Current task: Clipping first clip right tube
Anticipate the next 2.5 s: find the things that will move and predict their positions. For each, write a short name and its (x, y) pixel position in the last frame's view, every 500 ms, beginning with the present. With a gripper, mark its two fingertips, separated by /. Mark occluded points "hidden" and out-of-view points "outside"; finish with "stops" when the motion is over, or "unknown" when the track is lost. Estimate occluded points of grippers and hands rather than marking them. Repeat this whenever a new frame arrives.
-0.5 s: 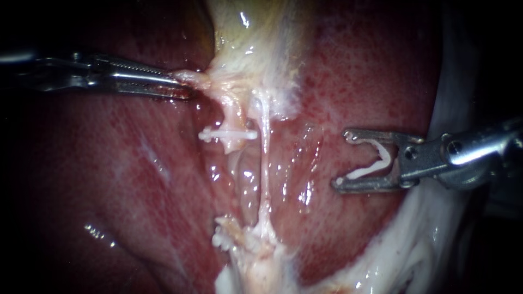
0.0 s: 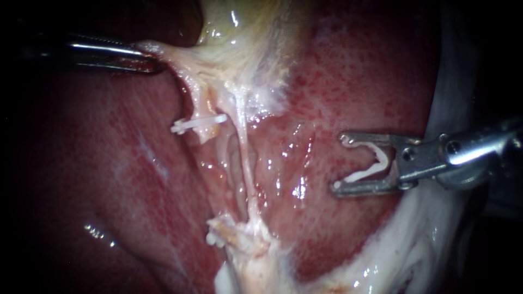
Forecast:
white surgical clip: (367, 162) (308, 189) (275, 196) (257, 205) (251, 214) (248, 214)
right gripper: (341, 138)/(332, 189) (283, 168)/(272, 216) (256, 179)/(244, 222) (229, 190)/(223, 233) (220, 204)/(220, 236) (218, 210)/(219, 227)

